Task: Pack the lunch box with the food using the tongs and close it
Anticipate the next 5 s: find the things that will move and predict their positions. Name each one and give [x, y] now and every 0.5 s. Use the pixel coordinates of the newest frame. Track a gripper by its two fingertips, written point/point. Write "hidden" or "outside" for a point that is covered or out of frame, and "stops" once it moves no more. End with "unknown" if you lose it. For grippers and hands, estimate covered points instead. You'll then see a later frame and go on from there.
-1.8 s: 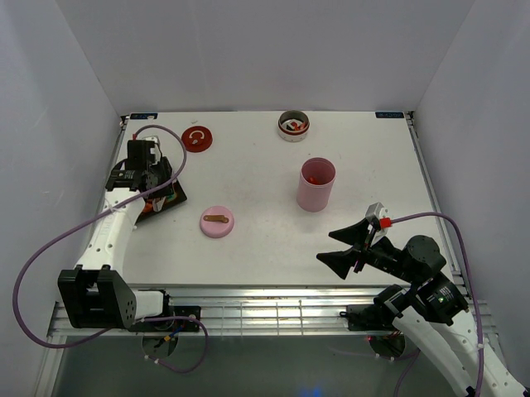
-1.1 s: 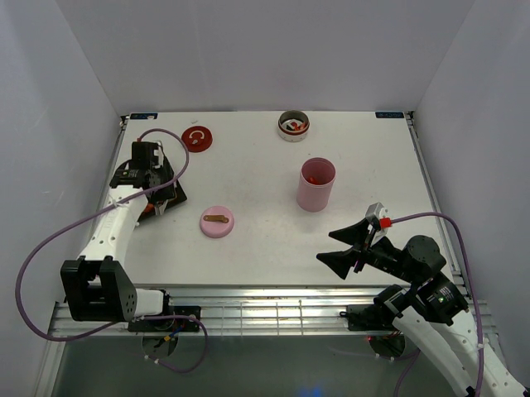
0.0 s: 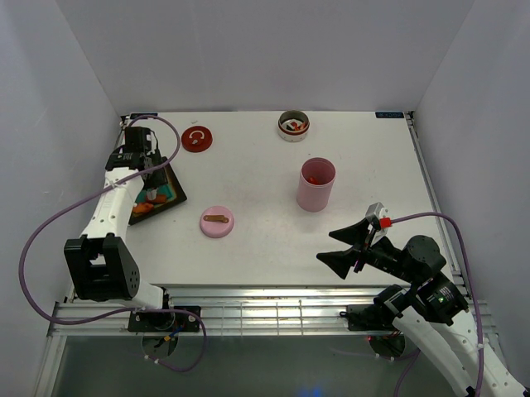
metal tongs: [150, 175] [150, 177] [152, 183] [151, 183] [150, 179] [170, 164] [227, 128] [267, 121] [279, 122] [279, 129] [277, 131]
red-orange food piece: hidden hidden hidden hidden hidden hidden [249, 101] [279, 102] [291, 102] [291, 112] [291, 121]
robot's left gripper: [145, 187]/[161, 183] [146, 191]/[161, 187] [148, 196]/[161, 192] [151, 195]/[161, 193] [150, 191]/[159, 188] [153, 179]/[162, 175] [223, 126]/[232, 125] [259, 126]/[267, 126] [273, 123]/[280, 124] [271, 137]/[278, 138] [270, 136]/[279, 138]
robot's right gripper: [317, 253]/[328, 233] [317, 253]/[328, 233] [317, 253]/[328, 233] [317, 253]/[328, 233] [317, 252]/[329, 232] [317, 251]/[329, 232] [321, 242]/[337, 225] [326, 237]/[344, 224] stops

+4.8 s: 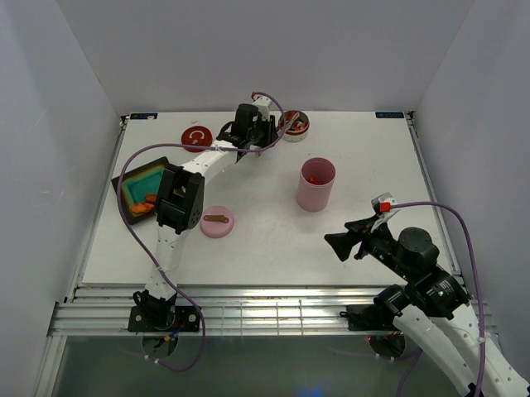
metal tongs: [277, 134] [277, 125] [276, 115] [218, 126] [142, 179] [137, 199] [139, 203] [145, 201] [152, 201] [155, 195] [150, 189]
robot's left gripper: [271, 137]/[278, 138] [269, 134]/[279, 137] [266, 118]/[278, 121] [194, 145]/[208, 142] [133, 191]/[146, 181] [135, 211]/[148, 200] [142, 215]/[153, 205] [149, 212]/[159, 200] [152, 211]/[162, 200] [158, 206]/[168, 195] [147, 195]/[157, 184]
robot's right gripper: [325, 235]/[344, 224] [325, 235]/[344, 224] [325, 235]/[343, 224] [322, 239]/[339, 226] [318, 248]/[332, 231] [319, 253]/[331, 233] stops

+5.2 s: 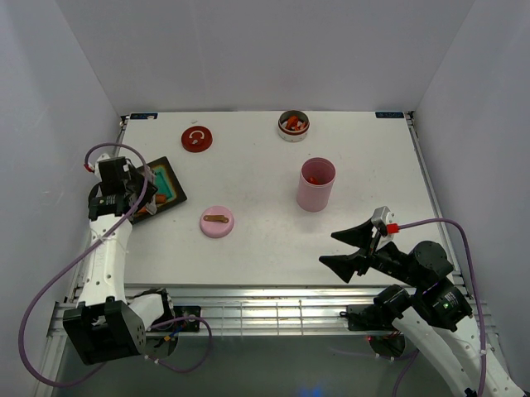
metal tongs: [145, 189] [139, 198] [142, 202] [150, 201] [158, 203] [167, 209] [175, 214] [171, 205] [168, 195] stops
robot's left gripper: [143, 198]/[153, 187] [142, 209]/[152, 200] [145, 213]/[154, 204] [153, 208]/[162, 199] [165, 210]/[175, 202] [172, 215]/[182, 207] [173, 219]/[183, 211] [174, 214]/[184, 208] [166, 203]/[178, 196] stops

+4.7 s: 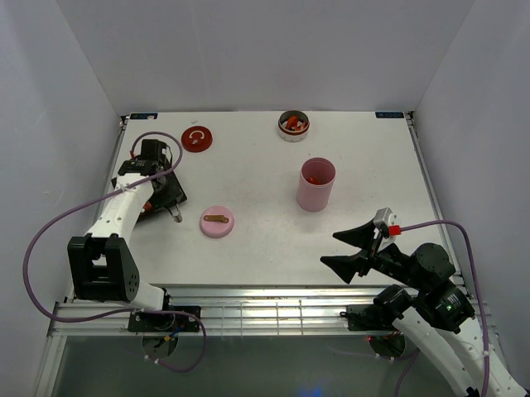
metal tongs: [166, 194] [166, 196] [166, 197] [161, 199] [159, 202] [161, 205] [163, 207] [160, 199] [157, 195] [161, 186] [168, 174]
robot's left gripper: [165, 207]/[176, 200] [168, 206]/[178, 201] [169, 205]/[179, 200] [162, 207]/[173, 201] [163, 209]/[173, 203] [165, 211]/[174, 205] [166, 213]/[174, 208] [163, 204]/[170, 200] [159, 202]/[166, 198] [155, 194]/[162, 190] [161, 185]/[168, 181]

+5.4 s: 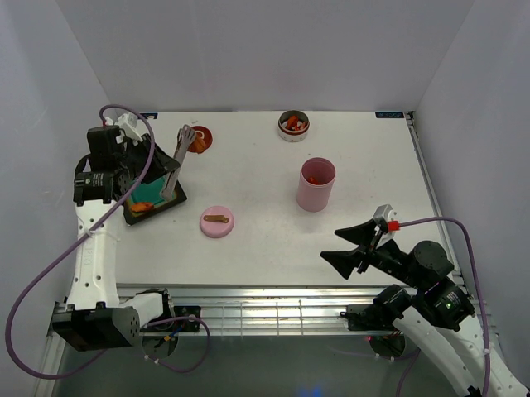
metal tongs: [178, 161] [221, 167] [263, 172] [281, 174] [286, 175] [277, 158] [208, 140] [160, 174] [133, 199] stops
brown meat piece: [197, 144] [245, 153] [294, 163] [314, 168] [319, 170] [316, 177] [314, 181] stops
robot's left gripper: [172, 167]/[178, 163] [217, 152]/[222, 150] [262, 173]/[267, 172] [277, 180]/[282, 179] [277, 179]/[283, 178] [272, 175]/[280, 175] [195, 143]/[204, 139] [141, 196]/[149, 188] [133, 216]/[143, 206] stops
robot's right gripper: [321, 251]/[334, 231] [322, 243]/[338, 227] [329, 237]/[347, 222] [333, 234]/[352, 220] [333, 235]/[352, 222] [333, 236]/[353, 222] [331, 243]/[347, 226] [326, 256]/[338, 234] [324, 262]/[335, 238] stops

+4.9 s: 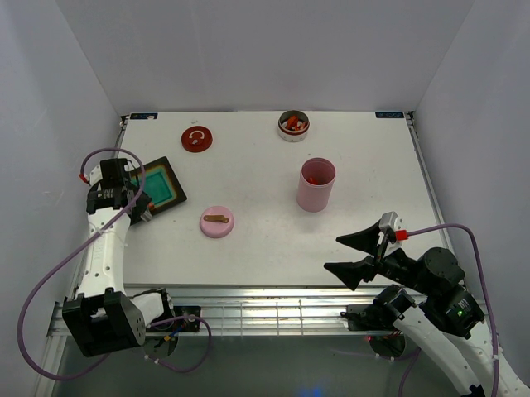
metal tongs: [133, 198] [141, 200] [141, 202] [143, 204] [145, 203] [147, 202] [147, 206] [144, 204] [141, 200] [147, 204] [153, 208]
robot's left gripper: [136, 214]/[145, 204] [142, 212]/[151, 202] [143, 214]/[153, 204] [145, 216]/[153, 206] [149, 212]/[155, 203] [152, 207]/[158, 200] [149, 212]/[156, 205] [146, 213]/[155, 203] [146, 210]/[155, 200] [148, 213]/[158, 204] [154, 215]/[164, 207]

